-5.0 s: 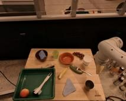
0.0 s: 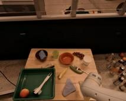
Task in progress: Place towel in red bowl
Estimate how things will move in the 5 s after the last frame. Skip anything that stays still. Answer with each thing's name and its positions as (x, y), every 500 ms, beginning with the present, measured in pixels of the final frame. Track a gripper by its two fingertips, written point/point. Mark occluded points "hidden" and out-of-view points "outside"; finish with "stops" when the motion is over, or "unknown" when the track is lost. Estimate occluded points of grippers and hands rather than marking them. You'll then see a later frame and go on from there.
robot's right gripper: outside/(79, 84) outside/(76, 85) outside/(77, 86) outside/(78, 87) outside/(75, 86) (78, 99)/(71, 84) (76, 97)/(69, 83) (74, 95)/(67, 81) (71, 90)/(68, 85) (71, 88)/(70, 87) (71, 88)/(71, 87)

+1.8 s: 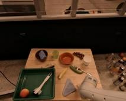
gray-blue towel: (69, 88) (69, 88) (69, 88) (69, 88) (69, 88) (70, 88) (70, 88) (70, 86) (71, 83) (72, 80) (72, 77)
robot's right gripper: outside/(77, 87) (79, 100)/(71, 85) (77, 98)/(70, 83) (75, 96)/(68, 82) (72, 92)/(67, 83) (70, 88)/(70, 87) (71, 88)/(71, 87) (72, 86)/(71, 85) (74, 85)/(74, 84) (77, 81)/(76, 81) (77, 77)/(76, 76)

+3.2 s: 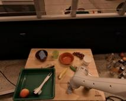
gray-blue towel: (70, 88) (71, 85) (71, 82) (72, 79) (72, 76) (73, 73) (73, 70) (74, 67) (74, 64) (75, 61) (76, 58)
robot's right gripper: (71, 88)/(71, 87) (72, 86)/(71, 85) (75, 83)/(74, 82) (76, 80)/(76, 79) (76, 76)/(76, 75) (76, 72)/(75, 71) (75, 68)/(75, 67) (76, 65)/(76, 64) (78, 62)/(77, 61) (78, 60)/(78, 59) (77, 58)/(77, 58)

